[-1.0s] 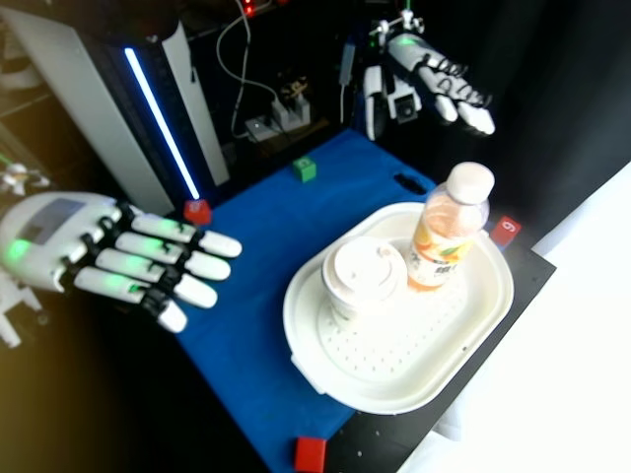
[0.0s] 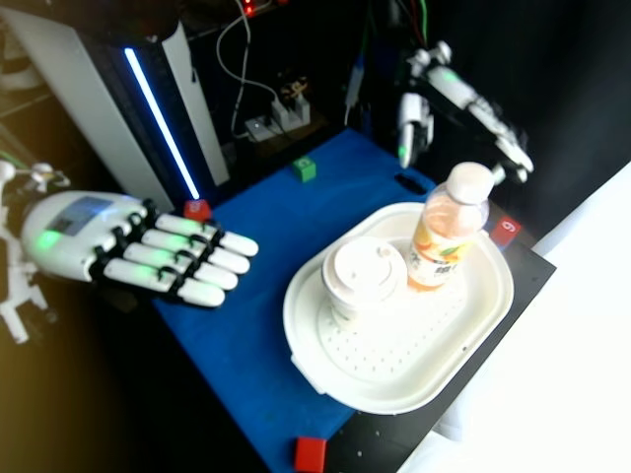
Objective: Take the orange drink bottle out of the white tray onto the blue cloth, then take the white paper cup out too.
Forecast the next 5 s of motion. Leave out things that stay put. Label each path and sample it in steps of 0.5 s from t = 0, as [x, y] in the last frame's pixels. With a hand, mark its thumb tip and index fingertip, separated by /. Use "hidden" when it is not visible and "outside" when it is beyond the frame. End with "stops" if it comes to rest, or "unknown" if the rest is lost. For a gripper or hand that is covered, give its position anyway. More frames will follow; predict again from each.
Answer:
orange drink bottle: [447, 231] [447, 231] [444, 231] [435, 228] [420, 186] [393, 104] [353, 117] [357, 159] [360, 150] [354, 158] [355, 158]
left robot hand: [174, 248]/[255, 248] [176, 250]/[258, 250] [178, 250]/[259, 250] [179, 249]/[260, 249] [180, 250]/[261, 251] [181, 252]/[261, 255] [181, 254]/[261, 258] [181, 254]/[261, 258] [182, 254]/[262, 258] [183, 254]/[264, 256] [216, 254]/[297, 254]
right robot hand: [404, 164]/[529, 169] [426, 190]/[555, 209] [392, 212]/[529, 249] [389, 224]/[462, 251] [371, 182]/[437, 200] [341, 99]/[400, 93] [305, 106]/[355, 116] [319, 137]/[428, 186] [331, 118]/[446, 165] [338, 110]/[458, 142] [344, 112]/[461, 141]

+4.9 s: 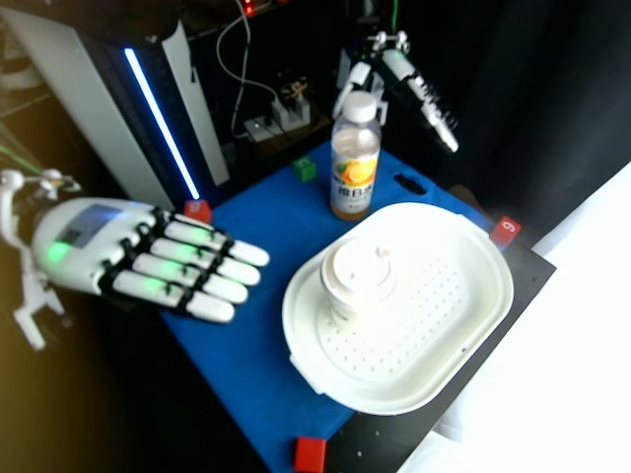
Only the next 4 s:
white lidded paper cup: [362, 281] [363, 281] [367, 282] [372, 288] [353, 276] [294, 246] [256, 235] [233, 233] [233, 238]
white perforated tray: [398, 307] [398, 307] [398, 307] [398, 307] [386, 308] stops
left robot hand: [184, 256]/[266, 259] [321, 246]/[398, 239] [373, 246]/[449, 238] [380, 256]/[455, 256] [350, 249]/[425, 262] [276, 222]/[355, 229] [238, 217]/[305, 218] [214, 216]/[280, 209] [212, 217]/[287, 205]
right robot hand: [335, 115]/[455, 149] [370, 101]/[480, 118] [372, 102]/[483, 116] [373, 104]/[480, 118] [374, 106]/[480, 119] [376, 106]/[481, 119] [379, 108]/[484, 116] stops

